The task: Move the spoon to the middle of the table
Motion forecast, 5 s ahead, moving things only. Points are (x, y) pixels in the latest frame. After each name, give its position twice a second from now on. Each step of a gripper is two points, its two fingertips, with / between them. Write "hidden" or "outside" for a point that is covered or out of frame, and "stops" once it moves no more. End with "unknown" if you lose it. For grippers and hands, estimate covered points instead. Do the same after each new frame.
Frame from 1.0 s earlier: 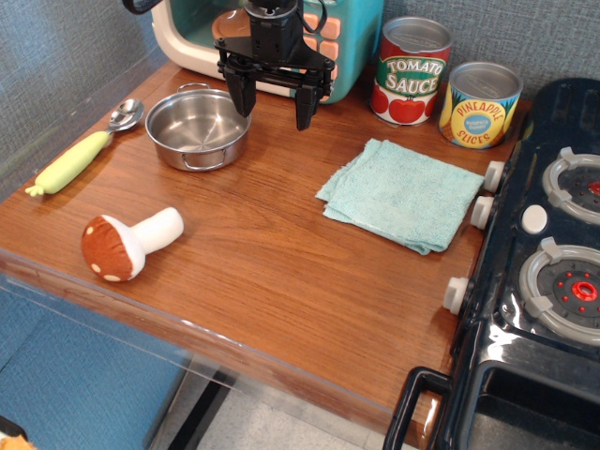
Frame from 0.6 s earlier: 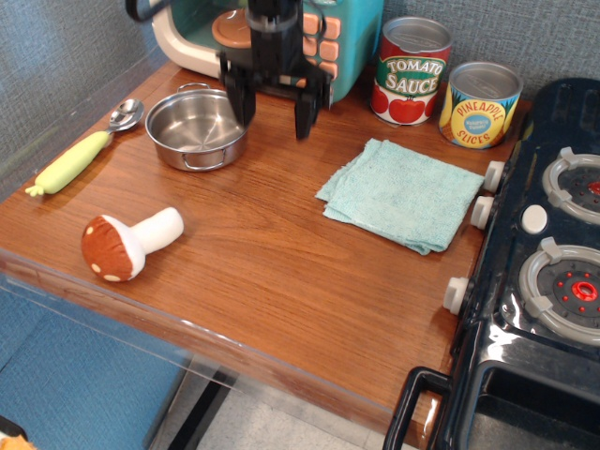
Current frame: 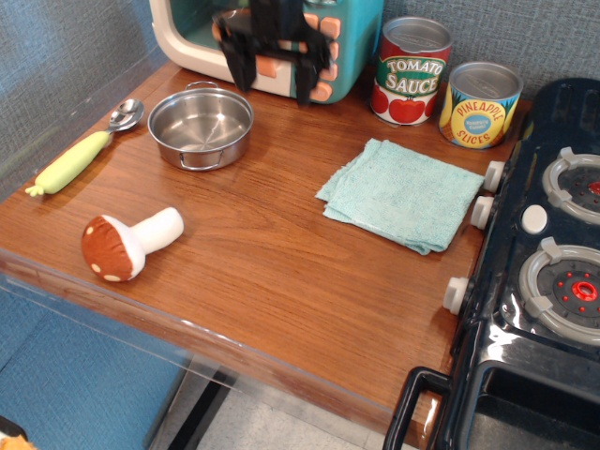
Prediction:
spoon with light green handle: (84, 151) (84, 151) (84, 151) (84, 151) (84, 151) (82, 149) (83, 150) (83, 151) (83, 151) (77, 149) (72, 155)
black robot gripper: (244, 91)/(303, 105) (123, 98)/(181, 112) (51, 158)/(99, 172) (30, 157)/(75, 174) (0, 155)/(39, 172) (6, 163)/(41, 175) (0, 157)/(49, 176) (0, 150)/(57, 165) (29, 165)/(90, 179) (49, 156)/(88, 167) (52, 159)/(83, 169)

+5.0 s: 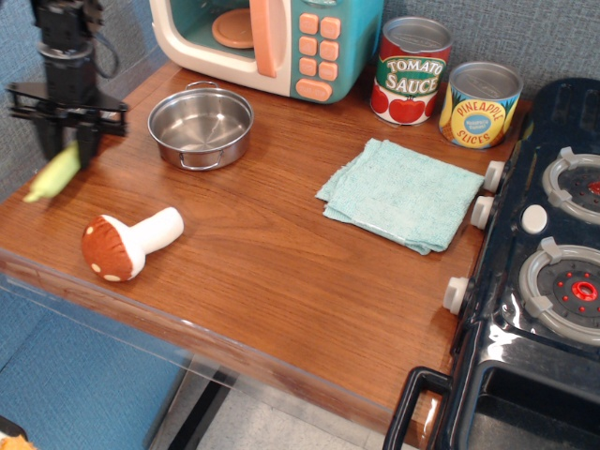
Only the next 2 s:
spoon with light green handle: (72, 155) (104, 147) (210, 210) (245, 224) (264, 233)
black robot gripper: (52, 159)/(83, 169) (85, 149)/(120, 161) (191, 211)/(227, 224) (222, 226)/(262, 240) (214, 222)/(274, 241)

